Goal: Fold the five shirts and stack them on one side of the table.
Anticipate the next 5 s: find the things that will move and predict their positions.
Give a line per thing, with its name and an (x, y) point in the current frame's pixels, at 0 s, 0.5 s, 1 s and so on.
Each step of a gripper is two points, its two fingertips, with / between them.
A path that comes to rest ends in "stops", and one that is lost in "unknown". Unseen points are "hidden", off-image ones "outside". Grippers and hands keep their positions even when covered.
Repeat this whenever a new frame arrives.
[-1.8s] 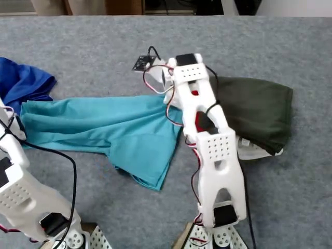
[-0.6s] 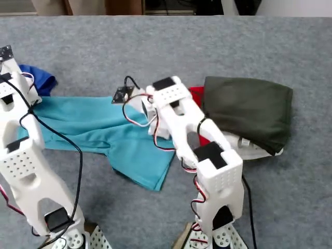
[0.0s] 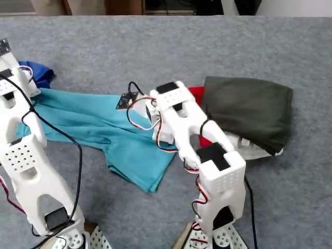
left gripper: (36, 100)/(32, 102) (30, 96)/(25, 98) (39, 125)/(34, 125) (31, 126)/(26, 126) (33, 130)/(28, 130) (35, 134)/(31, 134) (31, 136)/(26, 136) (26, 131)/(22, 131) (38, 132)/(33, 132) (30, 130)/(26, 130) (14, 132)/(9, 132)
right gripper: (166, 144)/(171, 142) (153, 108)/(158, 106) (147, 108)/(152, 106) (162, 104)/(168, 103) (163, 96)/(168, 95) (162, 97)/(167, 95) (168, 105)/(173, 104) (169, 105)/(174, 103) (169, 105)/(174, 103) (169, 105)/(174, 103) (166, 102)/(171, 101)

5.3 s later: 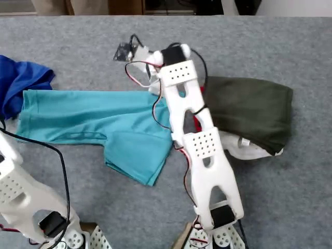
left gripper: (5, 131)/(1, 131) outside (22, 157)/(16, 157) (27, 174)/(22, 174) (25, 175)/(20, 175) (24, 175)/(19, 175) stops
right gripper: (158, 95)/(163, 94) (140, 121)/(145, 118) (154, 167)/(157, 163) (145, 179)/(148, 174) (147, 178)/(151, 173) (154, 178)/(158, 174) (152, 182)/(155, 177) (132, 182)/(137, 174) (125, 178)/(134, 164) (126, 163)/(131, 155) (130, 144)/(134, 140)

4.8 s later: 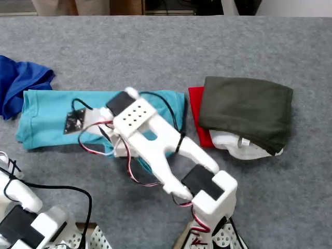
teal shirt: (106, 124) (103, 119) stops
left gripper: (22, 175)/(17, 175) (22, 175)/(17, 175) (22, 175)/(17, 175) (23, 175)/(18, 175) (23, 175)/(18, 175) (23, 175)/(18, 175) (23, 175)/(18, 175) (23, 175)/(18, 175) (24, 175)/(19, 175) (24, 159)/(17, 160) (22, 131)/(13, 133)
right gripper: (126, 155)/(130, 150) (135, 131)/(139, 127) (132, 118)/(136, 114) (140, 103)/(145, 97) (140, 124)/(145, 118) (149, 126)/(154, 121) (146, 116)/(151, 112) (122, 126)/(127, 122) (113, 117)/(118, 113) (111, 109)/(116, 105) (111, 100)/(115, 97)

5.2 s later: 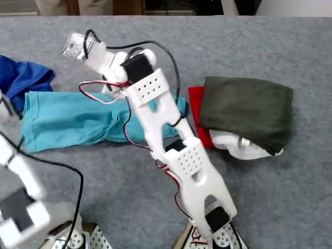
teal shirt: (101, 119) (101, 119) (100, 119) (90, 122) (92, 122) (108, 119) (115, 119) (122, 120) (126, 120) stops
left gripper: (22, 119)/(11, 122) (36, 120)/(17, 123) (36, 121)/(24, 123) (21, 122)/(16, 123) (45, 116)/(39, 116) (102, 102)/(96, 102) (125, 100)/(116, 100) (148, 97)/(137, 97) (122, 103)/(111, 103) (53, 116)/(46, 116) (50, 119)/(45, 119)
right gripper: (110, 96)/(115, 93) (116, 97)/(120, 94) (117, 98)/(121, 95) (126, 90)/(130, 87) (145, 76)/(150, 74) (167, 65)/(172, 63) (184, 60)/(189, 57) (201, 54)/(206, 52) (182, 67)/(187, 64) (132, 96)/(137, 93) (131, 106)/(136, 103)

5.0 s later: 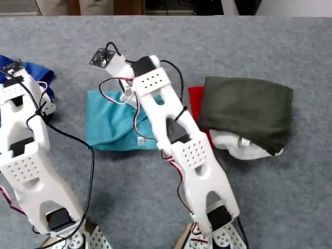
left gripper: (50, 119)/(45, 119) (50, 119)/(45, 119) (50, 119)/(45, 119) (50, 119)/(45, 119) (50, 119)/(45, 119) (50, 119)/(45, 119) (68, 115)/(63, 115) (86, 110)/(81, 110) (97, 106)/(91, 106) (80, 109)/(74, 109) (63, 112)/(57, 112)
right gripper: (131, 106)/(136, 103) (135, 110)/(141, 107) (158, 120)/(163, 117) (157, 109)/(162, 106) (154, 112)/(159, 109) (149, 130)/(154, 127) (154, 130)/(159, 128) (160, 131)/(165, 128) (165, 134)/(170, 131) (168, 145)/(173, 142) (171, 156)/(177, 153)

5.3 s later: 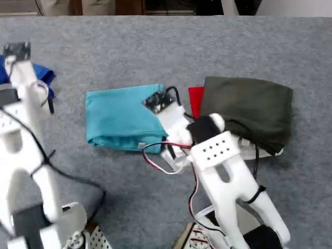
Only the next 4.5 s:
teal shirt: (126, 119) (126, 119) (125, 118) (126, 112) (147, 100) (216, 73) (239, 98) (249, 111) stops
left gripper: (52, 114)/(46, 114) (48, 130)/(42, 131) (43, 131)/(37, 132) (43, 130)/(37, 131) (43, 130)/(37, 131) (43, 130)/(37, 131) (43, 130)/(37, 131) (41, 131)/(35, 132) outside outside
right gripper: (173, 163)/(179, 160) (139, 137)/(153, 137) (121, 133)/(139, 136) (129, 121)/(136, 123) (156, 99)/(162, 99) (218, 78)/(224, 78) (253, 103)/(260, 104) (274, 111)/(287, 114) (275, 120)/(289, 123) (254, 140)/(267, 143)

